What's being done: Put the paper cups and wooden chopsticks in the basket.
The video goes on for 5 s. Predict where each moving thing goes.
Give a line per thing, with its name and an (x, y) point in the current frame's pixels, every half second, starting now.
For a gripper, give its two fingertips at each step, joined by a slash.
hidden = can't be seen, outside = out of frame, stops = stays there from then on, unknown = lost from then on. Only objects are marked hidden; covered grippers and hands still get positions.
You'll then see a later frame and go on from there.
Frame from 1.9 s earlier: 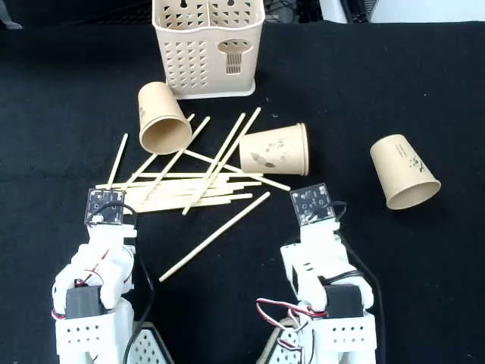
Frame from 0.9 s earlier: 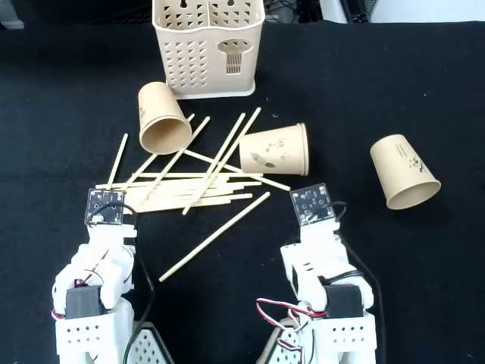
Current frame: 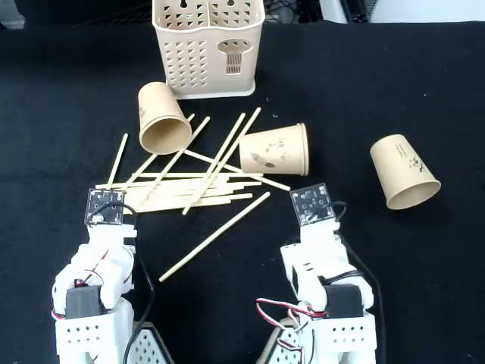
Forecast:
brown paper cup: (274, 150) (274, 150) (274, 150) (274, 150) (274, 150) (274, 150) (274, 150) (274, 150) (271, 150) (267, 149) (282, 160)
right gripper: (305, 221)/(312, 220) (305, 221)/(312, 220) (305, 221)/(312, 220) (305, 221)/(313, 219) (312, 206)/(324, 204) (324, 171)/(341, 169) (326, 135)/(349, 133) (307, 138)/(334, 136) (294, 140)/(315, 138) (296, 143)/(305, 141) (315, 153)/(323, 151)

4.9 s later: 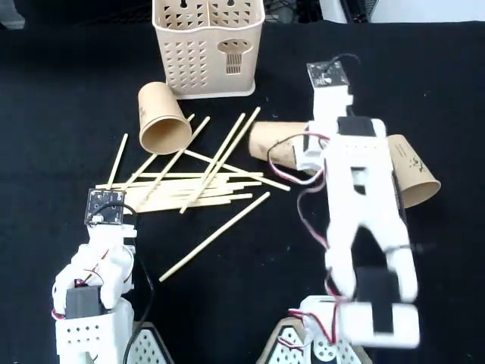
brown paper cup: (284, 146) (272, 218) (273, 262) (281, 280) (285, 279) (289, 278) (292, 270) (292, 252) (293, 246) (305, 232) (322, 200)
right gripper: (314, 147)/(321, 146) (320, 177)/(328, 174) (316, 213)/(327, 206) (308, 244)/(322, 233) (308, 245)/(322, 233) (307, 245)/(323, 232) (307, 239)/(322, 226) (306, 223)/(319, 212) (309, 217)/(317, 211) (323, 204)/(329, 199) (338, 178)/(344, 174)

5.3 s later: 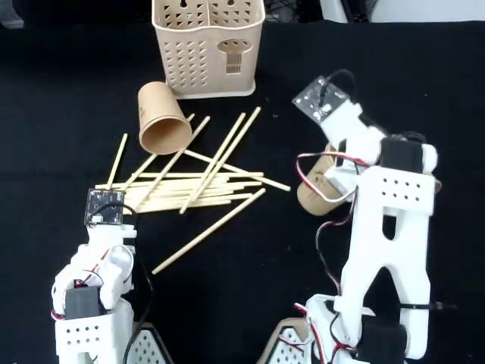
brown paper cup: (331, 178) (330, 148) (326, 137) stops
brown paper cup: (405, 172) (405, 172) (405, 172) (405, 172) (405, 172) (405, 172) (405, 169) (407, 162) (428, 162) (427, 111) (394, 105)
right gripper: (346, 162)/(352, 158) (344, 136)/(350, 131) (332, 132)/(341, 125) (339, 125)/(355, 115) (373, 137)/(395, 132) (407, 177)/(431, 181) (408, 182)/(429, 188) (410, 174)/(422, 177) (426, 168)/(434, 170) (426, 114)/(432, 113) (400, 107)/(406, 103)

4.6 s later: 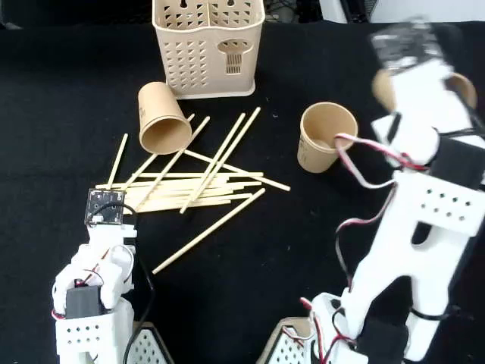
brown paper cup: (426, 99) (386, 106) (346, 114) (329, 122) (327, 133) (326, 135) (328, 132) stops
left gripper: (108, 221)/(116, 221) (108, 221)/(116, 221) (108, 221)/(116, 221) (108, 221)/(116, 221) (108, 221)/(116, 221) (108, 221)/(116, 221) (104, 217)/(116, 216) (90, 191)/(117, 188) (107, 156)/(138, 156) (128, 135)/(155, 139) (130, 126)/(144, 128)
right gripper: (424, 101)/(431, 99) (394, 108)/(400, 104) (363, 115)/(368, 110) (350, 125)/(354, 119) (347, 140)/(351, 132) (347, 140)/(353, 129) (355, 127)/(365, 112) (371, 127)/(386, 113) (346, 199)/(360, 189) (336, 224)/(347, 217) (333, 230)/(342, 224)

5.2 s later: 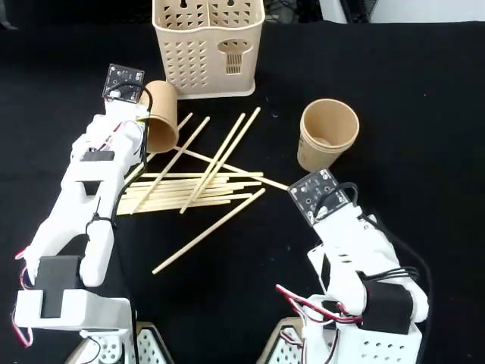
brown paper cup: (155, 118) (152, 116) (146, 93) (193, 89) (279, 125) (314, 128) (302, 133) (245, 212) (222, 249) (231, 244) (238, 235)
left gripper: (130, 122)/(137, 124) (128, 126)/(133, 127) (118, 122)/(124, 125) (153, 113)/(160, 119) (252, 121)/(257, 126) (289, 120)/(294, 124) (276, 126)/(282, 131) (234, 190)/(238, 196) (217, 220)/(221, 226) (211, 219)/(224, 229) (219, 205)/(230, 214)
right gripper: (333, 230)/(342, 224) (333, 226)/(342, 221) (345, 215)/(354, 212) (389, 228)/(398, 231) (387, 240)/(396, 243) stops

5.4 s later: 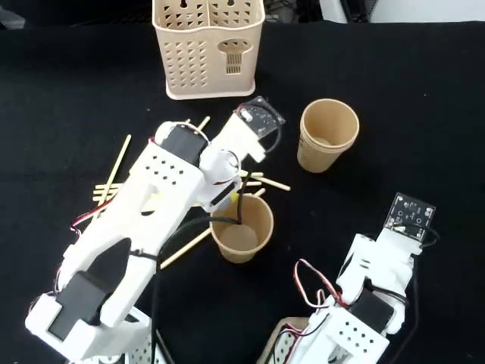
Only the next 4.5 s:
brown paper cup: (242, 227) (241, 226) (250, 202) (294, 130) (320, 102) (324, 121) stops
left gripper: (227, 193)/(236, 199) (229, 197)/(234, 202) (242, 178)/(247, 184) (276, 117)/(281, 121) (302, 94)/(307, 99) (305, 110)/(311, 114) (304, 110)/(326, 119) (307, 96)/(330, 103) (310, 82)/(333, 87) (289, 75)/(313, 78)

